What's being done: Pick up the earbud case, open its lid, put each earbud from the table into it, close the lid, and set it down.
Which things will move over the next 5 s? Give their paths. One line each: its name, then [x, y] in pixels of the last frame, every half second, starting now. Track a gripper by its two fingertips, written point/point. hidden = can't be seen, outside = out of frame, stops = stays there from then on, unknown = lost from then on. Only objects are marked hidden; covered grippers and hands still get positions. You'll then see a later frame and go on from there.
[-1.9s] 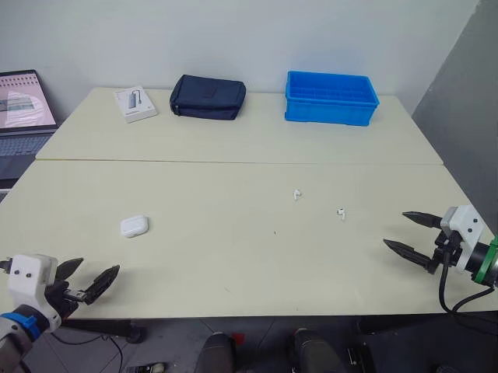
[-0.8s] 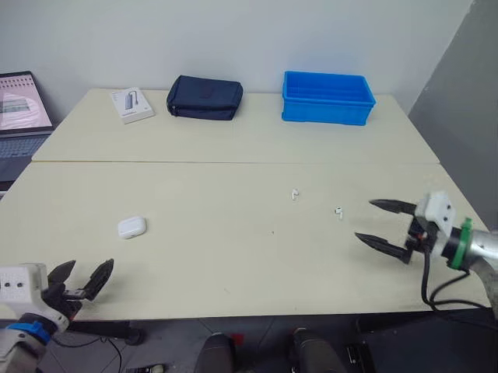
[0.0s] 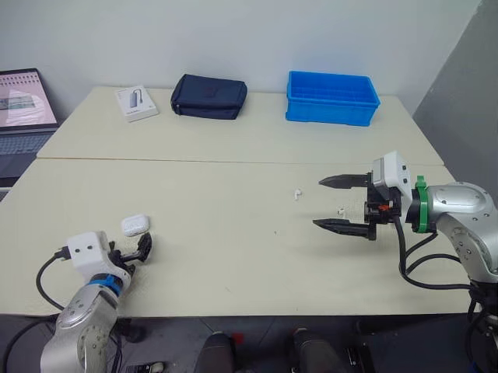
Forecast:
white earbud case: [135, 225] [138, 224] [138, 223] [224, 227] [276, 237] [284, 238] [285, 233] [293, 232] [299, 244] [296, 247] [294, 247]
left gripper: [111, 242]/[148, 233] [117, 230]/[153, 221] [124, 228]/[152, 221] [215, 220]/[235, 235] [271, 223]/[279, 253] [280, 224]/[284, 257] [281, 220]/[287, 252] [267, 224]/[276, 260] [279, 226]/[288, 262] [285, 228]/[293, 265] [288, 235]/[293, 263]
right gripper: [318, 183]/[312, 221] [310, 182]/[305, 221] [308, 182]/[303, 223] [314, 216]/[305, 247] [300, 236]/[285, 257] [289, 235]/[275, 254] [289, 233]/[277, 247] [297, 230]/[287, 244] [301, 236]/[295, 253] [299, 238]/[295, 257] [297, 239]/[293, 258]

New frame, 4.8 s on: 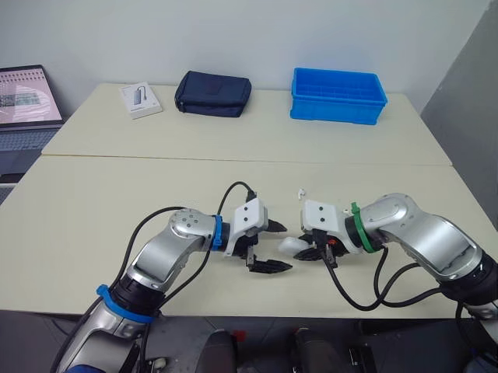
white earbud case: [294, 247] [293, 248] [291, 250] [283, 242] [282, 242] [276, 234] [252, 212] [228, 192] [226, 188] [228, 189] [228, 191]
left gripper: [287, 230]/[293, 267] [289, 242]/[293, 256] [286, 243]/[291, 257] [277, 237]/[284, 250] [276, 237]/[282, 251] [270, 232]/[277, 246] [248, 214]/[256, 223] [225, 197]/[235, 202] [222, 193]/[233, 197] [224, 194]/[235, 199] [224, 195]/[235, 201]
right gripper: [297, 239]/[293, 257] [296, 240]/[293, 259] [295, 235]/[296, 267] [293, 217]/[294, 257] [283, 210]/[283, 250] [293, 202]/[291, 240] [345, 205]/[335, 239] [395, 215]/[376, 244] [395, 207]/[373, 235] [317, 182]/[296, 199] [299, 187]/[288, 195]

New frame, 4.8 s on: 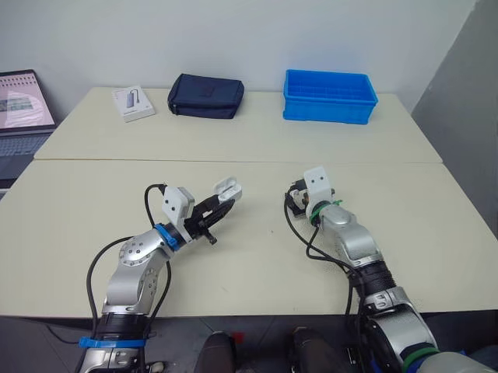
white earbud case: [228, 190] [228, 193] [229, 203] [231, 211] [231, 212] [234, 212] [239, 210] [241, 206] [244, 202] [246, 195] [247, 190]
white earbud: [296, 194] hidden hidden [361, 279] [365, 278] [366, 279] [366, 279] [327, 242] [287, 205] [256, 186] [241, 184]
left gripper: [224, 194]/[235, 200] [224, 197]/[235, 202] [226, 207]/[236, 212] [226, 214]/[237, 220] [227, 216]/[238, 222] [230, 215]/[240, 221] [234, 214]/[245, 220] [237, 209]/[248, 216] [239, 205]/[251, 211] [242, 200]/[253, 206] [243, 195]/[255, 202]
right gripper: [300, 184]/[286, 195] [297, 191]/[291, 195] [330, 246]/[331, 253] [349, 274]/[356, 286] [353, 262]/[364, 283] [366, 262]/[376, 290] [360, 267]/[363, 290] [322, 233]/[323, 250] [284, 199]/[282, 210] [254, 181]/[250, 189] [241, 179]/[235, 186]

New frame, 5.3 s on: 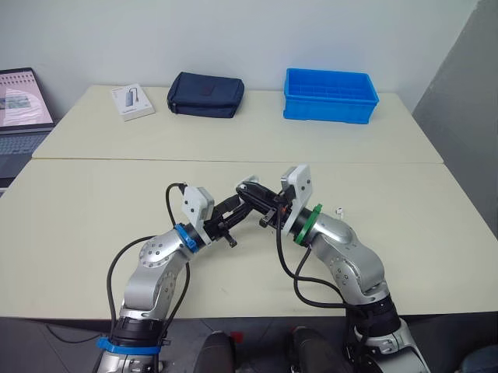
white earbud case: [248, 189] [248, 188] [248, 187] [248, 188] [247, 192] [247, 194] [247, 197] [247, 200] [246, 203] stops
white earbud: [242, 187] [243, 189] [244, 191] [244, 193] [243, 198] [244, 200] [244, 202] [244, 205] [243, 207] stops
white earbud: [339, 213] [340, 213] [341, 213] [341, 213] [339, 213] [340, 213] [343, 219] [356, 244] [366, 267] [370, 280] [370, 280]
left gripper: [244, 194]/[255, 201] [244, 193]/[255, 200] [244, 192]/[255, 198] [243, 192]/[255, 198] [242, 196]/[253, 202] [243, 199]/[254, 204] [243, 201]/[254, 207] [242, 204]/[253, 210] [241, 206]/[252, 213] stops
right gripper: [242, 182]/[236, 189] [279, 187]/[269, 197] [316, 191]/[303, 205] [353, 199]/[336, 217] [376, 210]/[352, 231] [346, 200]/[326, 212] [341, 212]/[334, 221] [348, 240]/[348, 250] [355, 266]/[359, 276] [356, 274]/[365, 290] [358, 259]/[369, 288]

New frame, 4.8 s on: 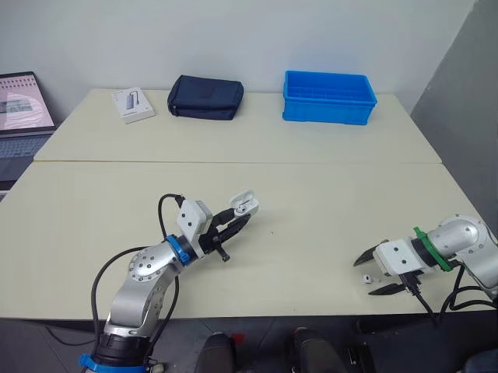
white earbud case: [244, 204] [245, 208] [246, 208] [246, 208] [249, 202] [253, 195] [253, 197] [252, 194] [274, 209] [304, 230] [301, 237]
white earbud: [241, 209] [241, 212] [243, 213] [243, 213] [246, 206] [250, 200] [250, 200] [249, 199] [269, 212] [298, 229] hidden
white earbud: [370, 280] [370, 280] [370, 280] [367, 279] [296, 205] [258, 185] [259, 191] [259, 195] [281, 210] [312, 230] hidden
left gripper: [240, 207]/[251, 214] [240, 212]/[251, 218] [241, 212]/[252, 218] [241, 212]/[252, 218] [244, 205]/[255, 211] [248, 199]/[260, 207] [248, 200]/[260, 207] [246, 199]/[258, 207] [266, 211]/[277, 222] [294, 227]/[304, 243] [293, 230]/[302, 245]
right gripper: [353, 266]/[368, 294] [364, 255]/[370, 284] [365, 265]/[368, 291] [363, 274]/[364, 284] [291, 198]/[287, 207] [256, 178]/[251, 188] [259, 185]/[254, 195] [263, 181]/[252, 203] [310, 181]/[300, 205] [308, 208]/[307, 212] [305, 223]/[304, 226]

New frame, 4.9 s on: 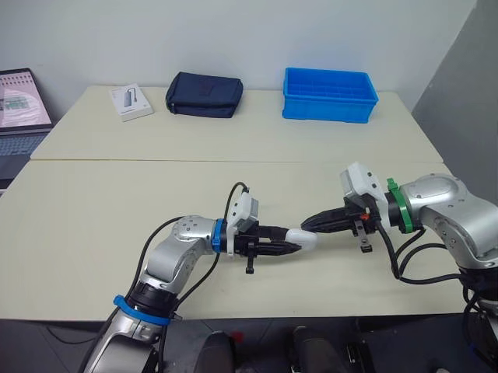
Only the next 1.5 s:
white earbud case: [301, 239] [302, 228] [290, 223] [280, 221]
left gripper: [293, 232]/[301, 248] [296, 224]/[304, 234] [269, 223]/[280, 234] [248, 222]/[261, 236]
right gripper: [302, 223]/[300, 227] [318, 220]/[317, 224] [324, 223]/[322, 230] [325, 225]/[324, 235]

